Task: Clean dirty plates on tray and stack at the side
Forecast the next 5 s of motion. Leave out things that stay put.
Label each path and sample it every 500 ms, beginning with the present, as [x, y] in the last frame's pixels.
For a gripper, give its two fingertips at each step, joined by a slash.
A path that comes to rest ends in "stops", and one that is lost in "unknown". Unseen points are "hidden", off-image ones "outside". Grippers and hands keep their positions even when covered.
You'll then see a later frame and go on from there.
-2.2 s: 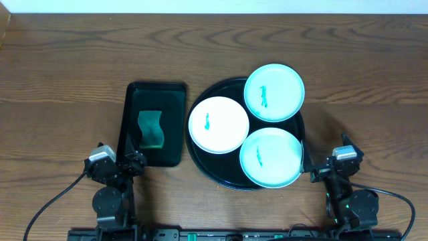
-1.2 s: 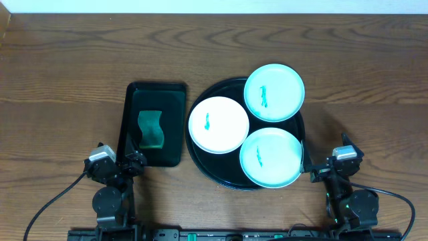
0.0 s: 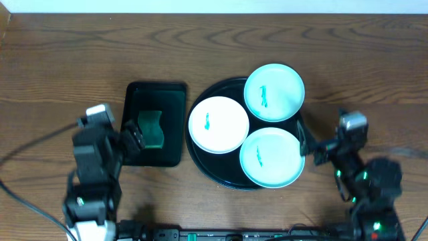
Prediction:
mint green plate: [274, 93] [274, 93] [274, 93] [273, 92] [269, 89] stops
robot's left gripper: [106, 128]/[133, 120] [106, 118]/[134, 106] [110, 118]/[137, 106] [111, 121]/[138, 111] [116, 126]/[140, 117] [135, 134]/[156, 129] [143, 136]/[160, 133] [140, 130]/[156, 125] [152, 131]/[154, 131] [144, 121]/[146, 121] [150, 118]/[151, 118]
robot's right gripper: [299, 120]/[336, 109] [272, 90]/[301, 80] [250, 100]/[267, 99] [241, 127]/[249, 126] [244, 124]/[244, 124] stops

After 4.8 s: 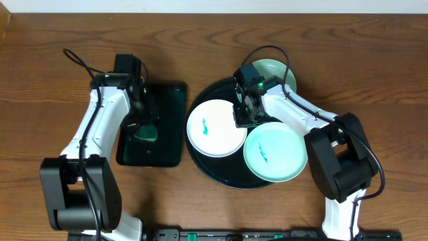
green sponge: [146, 125] [170, 125] [194, 126] [217, 127] [213, 128] [213, 126] [218, 134] [214, 133] [214, 129] [216, 126] [214, 125]
robot's left gripper: [145, 120]/[146, 120] [181, 113]/[183, 113] [203, 126]/[204, 125] [214, 124]/[216, 124] [221, 125]/[223, 125] [202, 126]/[204, 126] [222, 126]/[223, 125] [203, 128]/[205, 128] [214, 120]/[215, 120] [223, 127]/[225, 128] [199, 120]/[200, 120]

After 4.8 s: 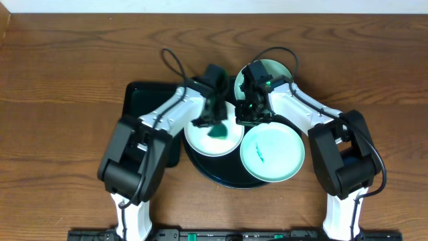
white plate: [214, 129] [214, 129] [214, 128] [214, 122] [215, 104] [220, 106] [261, 94] [316, 97] [333, 111] [331, 114] [331, 114]
green sponge: [217, 124] [208, 128] [174, 112] [146, 99] [141, 100] stops
robot's left gripper: [215, 121]/[217, 120] [207, 127]/[209, 127] [193, 103]/[194, 102] [135, 95]/[137, 94] stops
robot's right gripper: [240, 122]/[240, 122] [239, 122]/[239, 122] [239, 122]/[239, 122] [242, 111]/[242, 111] [241, 96]/[241, 96] [240, 97]/[240, 97] [272, 91]/[272, 91] [364, 107]/[364, 107] [356, 122]/[362, 127] [337, 126]/[346, 132] [303, 145]/[311, 147]

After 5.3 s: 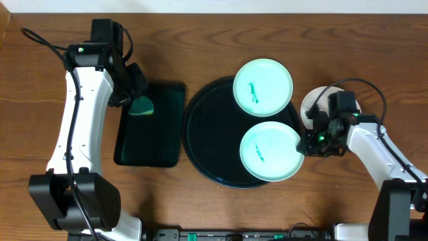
mint green plate: [272, 151] [255, 154] [228, 146] [222, 145] [219, 142] stops
green sponge: [141, 98] [141, 98] [141, 98] [144, 105] [180, 124] [203, 138] [220, 136] [214, 142] [222, 141] [225, 141] [227, 142]
robot's left gripper: [134, 95]/[136, 94] [134, 95]/[136, 94] [134, 95]/[136, 94] [139, 102]/[140, 101] [178, 118]/[180, 118] [202, 136]/[204, 135] [218, 133]/[220, 132] [211, 140]/[213, 140] [225, 139]/[227, 138] [207, 143]/[209, 143] [228, 139]/[230, 139]
robot's right gripper: [298, 149]/[303, 149] [284, 148]/[284, 148] [255, 144]/[255, 144] [247, 136]/[251, 137] [246, 136]/[246, 136] stops

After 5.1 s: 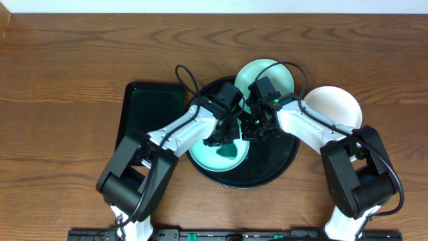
mint green plate: [219, 142] [220, 141] [221, 139] [231, 130] [241, 117] [233, 121] [275, 98] [306, 102] [332, 113] stops
green sponge: [227, 143] [191, 134] [164, 117] [148, 108] stops
robot's left gripper: [224, 140]/[225, 139] [189, 134]/[191, 134] [145, 99]/[147, 98] [141, 104]/[143, 103] [141, 104]/[143, 103] [141, 102]/[143, 101] stops
robot's right gripper: [246, 137]/[246, 137] [245, 137]/[245, 137] [246, 138]/[246, 138] [259, 120]/[259, 120] [260, 111]/[260, 111] [261, 112]/[261, 112] [288, 99]/[288, 99] [365, 120]/[365, 120] [349, 112]/[359, 120] [284, 60]/[299, 57] [288, 81]/[288, 81]

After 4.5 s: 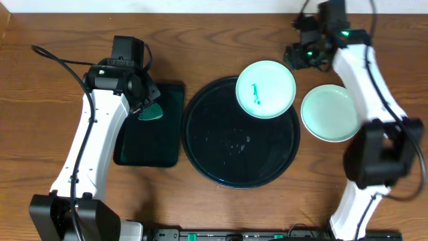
mint green plate: [265, 89] [258, 93] [251, 98] [228, 135] stops
green sponge: [150, 104] [150, 106] [150, 108] [169, 118] [190, 124] [206, 131] [219, 136] [224, 140] [218, 144] [229, 140] [225, 141]
robot's left gripper: [142, 99]/[143, 98] [142, 99]/[143, 98] [141, 103]/[143, 102] [164, 113]/[166, 112] [190, 121]/[192, 120] [207, 129]/[209, 129] [213, 135]/[215, 135] [231, 137]/[232, 137] [214, 144]/[216, 143] [229, 136]/[231, 136] [223, 139]/[225, 139]
robot's right gripper: [284, 60]/[299, 57] [288, 81]/[288, 81] [282, 85]/[282, 85] [254, 123]/[254, 123] [256, 137]/[260, 137] [254, 134]/[254, 134] stops

